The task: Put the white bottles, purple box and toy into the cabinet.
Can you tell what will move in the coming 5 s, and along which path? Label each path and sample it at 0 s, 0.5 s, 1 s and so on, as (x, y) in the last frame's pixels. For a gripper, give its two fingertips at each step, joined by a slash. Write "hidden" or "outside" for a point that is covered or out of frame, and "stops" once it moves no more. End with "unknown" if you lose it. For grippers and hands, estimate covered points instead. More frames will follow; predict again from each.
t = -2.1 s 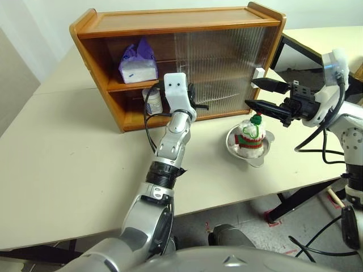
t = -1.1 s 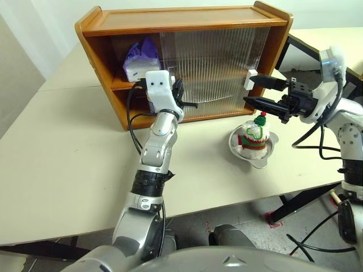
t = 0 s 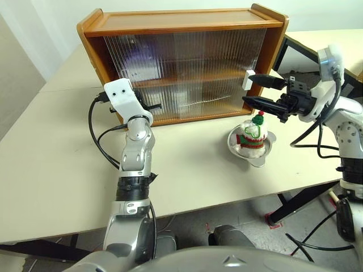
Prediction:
ribbed glass sliding door with white handle: (163, 77) (147, 78) (152, 78) (158, 76) (157, 76) (154, 75) (150, 76) (150, 76) (150, 76) (149, 76) (147, 76)
cracked ribbed glass sliding door with white handle: (214, 74) (211, 74) (217, 74) (224, 74) (222, 74) (221, 73) (217, 73) (216, 73) (217, 73) (217, 73) (201, 74)
white plush bear in Christmas sweater: (251, 138) (249, 138) (254, 139) (259, 142) (258, 142) (257, 142) (254, 141) stops
steel bowl with tab handles: (250, 143) (248, 143) (252, 146) (258, 148) (256, 148) (255, 148) (251, 147) stops
left gripper: (126, 88)/(134, 90) (113, 88)/(120, 90) (119, 88)/(125, 88) (163, 83)/(176, 84) (188, 76)/(208, 97) (152, 101)/(163, 120) (146, 100)/(156, 119) (142, 96)/(153, 116) (142, 95)/(153, 116) (143, 93)/(154, 112) (143, 92)/(154, 112)
right gripper: (248, 77)/(242, 98) (248, 76)/(242, 96) (247, 76)/(240, 97) (247, 76)/(240, 96) (246, 76)/(239, 96) (253, 78)/(244, 95) (269, 81)/(259, 88) (254, 78)/(251, 80) (256, 79)/(254, 80) (261, 79)/(259, 80) (243, 74)/(241, 76)

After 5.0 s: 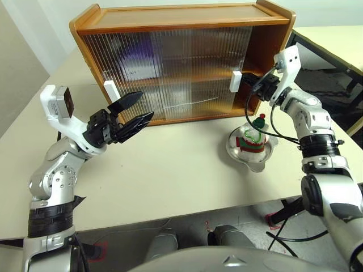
ribbed glass sliding door with white handle: (147, 76) (146, 76) (146, 76) (137, 77) (141, 76) stops
cracked ribbed glass sliding door with white handle: (201, 74) (178, 75) (156, 76) (143, 76) (146, 75) (150, 76) stops
white plush bear in Christmas sweater: (252, 141) (251, 141) (250, 141) (244, 141) (245, 141) (246, 140) (245, 139) (246, 140) (247, 140) (248, 134) (249, 107)
left gripper: (143, 92)/(154, 112) (143, 92)/(154, 112) (142, 94)/(154, 114) (142, 97)/(154, 118) (143, 104)/(155, 127) (144, 108)/(154, 131) (143, 108)/(154, 131) (142, 107)/(153, 130) (141, 106)/(151, 129) (141, 106)/(152, 128) (144, 105)/(155, 128)
right gripper: (243, 74)/(241, 76) (223, 80)/(220, 82) (203, 83)/(201, 86) (195, 81)/(192, 83) (208, 73)/(198, 82) (250, 97)/(240, 111) (260, 117)/(251, 130) (258, 126)/(248, 139) (255, 134)/(247, 146) (256, 132)/(252, 137) (259, 106)/(254, 109)

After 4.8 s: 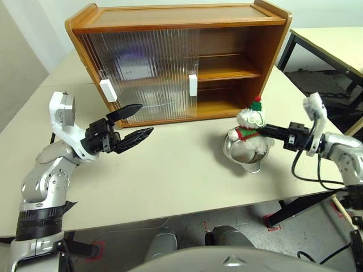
white plush bear in Christmas sweater: (250, 128) (248, 76) (241, 68) (234, 61) (229, 53) (227, 51) (225, 49) (224, 48) (223, 49) (221, 50) (224, 50)
right gripper: (260, 126)/(256, 130) (257, 75)/(252, 78) (249, 68)/(245, 71) (241, 60)/(237, 63) (235, 52)/(231, 54) (235, 51)/(226, 56) (235, 50)/(221, 57) (237, 46)/(220, 53) (247, 57)/(233, 72) (259, 91)/(253, 99) (273, 115)/(270, 124)

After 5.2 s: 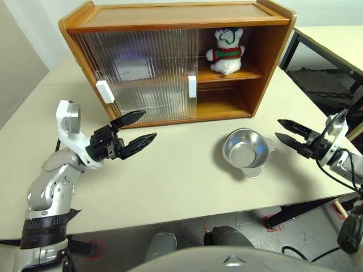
steel bowl with tab handles: (247, 151) (247, 150) (247, 150) (247, 149) (246, 146) (237, 122) (225, 103) (223, 101) (218, 95) stops
left gripper: (146, 112)/(157, 133) (145, 111)/(157, 133) (145, 111)/(156, 133) (144, 110)/(155, 133) (145, 110)/(156, 132) (144, 108)/(155, 131) (143, 109)/(154, 132) (142, 109)/(154, 133) (141, 110)/(152, 133) stops
right gripper: (278, 120)/(275, 133) (272, 126)/(272, 141) (267, 132)/(268, 150) (265, 135)/(267, 145) (264, 132)/(266, 136) (258, 110)/(258, 113) (247, 96)/(247, 100) (243, 97)/(243, 101) (236, 93)/(237, 98) (235, 92)/(234, 100) (244, 89)/(241, 103)

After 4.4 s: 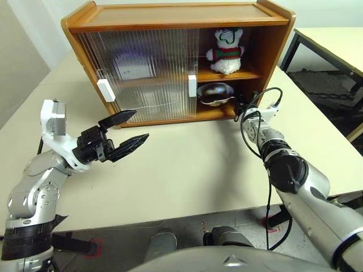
cracked ribbed glass sliding door with white handle: (147, 75) (148, 75) (149, 75) (146, 75) (145, 76) (144, 75) (153, 74) (175, 73) (204, 72) (223, 70) (223, 70)
left gripper: (137, 111)/(149, 134) (138, 110)/(151, 133) (140, 108)/(152, 131) (140, 108)/(152, 131) (140, 108)/(151, 131) (139, 108)/(151, 131) (139, 108)/(151, 130) (140, 109)/(152, 131) stops
right gripper: (234, 92)/(233, 99) (242, 89)/(239, 102) (250, 86)/(246, 105) (226, 97)/(223, 106) (200, 103)/(197, 105) (186, 92)/(184, 94) (189, 81)/(185, 82) (208, 80)/(205, 81) (235, 80)/(231, 81) (253, 79)/(249, 80) (252, 81)/(246, 82)

